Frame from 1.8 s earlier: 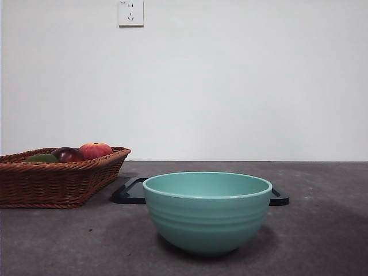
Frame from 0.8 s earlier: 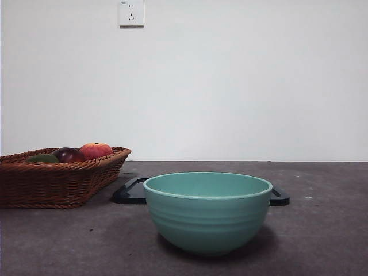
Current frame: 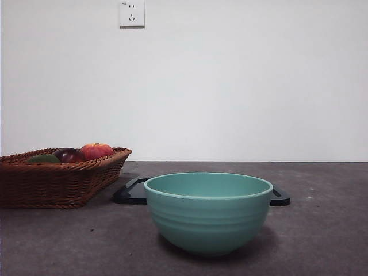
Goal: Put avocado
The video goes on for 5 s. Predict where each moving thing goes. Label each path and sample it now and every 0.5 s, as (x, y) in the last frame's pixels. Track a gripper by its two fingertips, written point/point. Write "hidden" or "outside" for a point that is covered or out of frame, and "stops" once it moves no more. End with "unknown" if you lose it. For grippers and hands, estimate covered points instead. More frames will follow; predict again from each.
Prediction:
green avocado: (42, 165) (42, 165) (42, 165) (42, 165) (42, 165) (42, 165) (42, 165) (39, 164) (83, 109) (152, 90) (204, 174)
left gripper: outside outside outside (0, 20)/(34, 15) (1, 109)/(52, 103) (9, 157)/(65, 152) (14, 176)/(69, 172) (21, 177)/(59, 172) (67, 121)/(106, 111) (133, 101)/(180, 90) (181, 180)/(229, 180)

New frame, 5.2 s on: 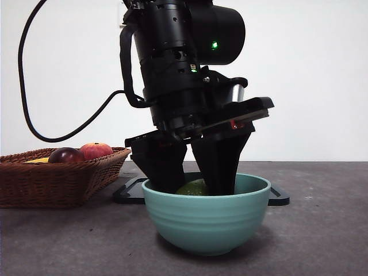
green avocado: (203, 208) (208, 209) (207, 210) (207, 210) (207, 210) (207, 210) (211, 209) (219, 193) (196, 150) (191, 168) (190, 170)
teal bowl: (206, 213) (206, 213) (206, 213) (206, 213) (206, 213) (206, 213) (208, 212) (209, 195) (191, 153) (193, 172) (194, 174)
left gripper: (181, 213)/(223, 216) (185, 179)/(251, 171) outside outside outside outside outside outside outside outside outside
right gripper: outside outside outside outside outside (226, 110)/(288, 144) (238, 205)/(293, 211) (250, 192)/(256, 190) (219, 146)/(229, 148) (208, 159)/(239, 165) outside

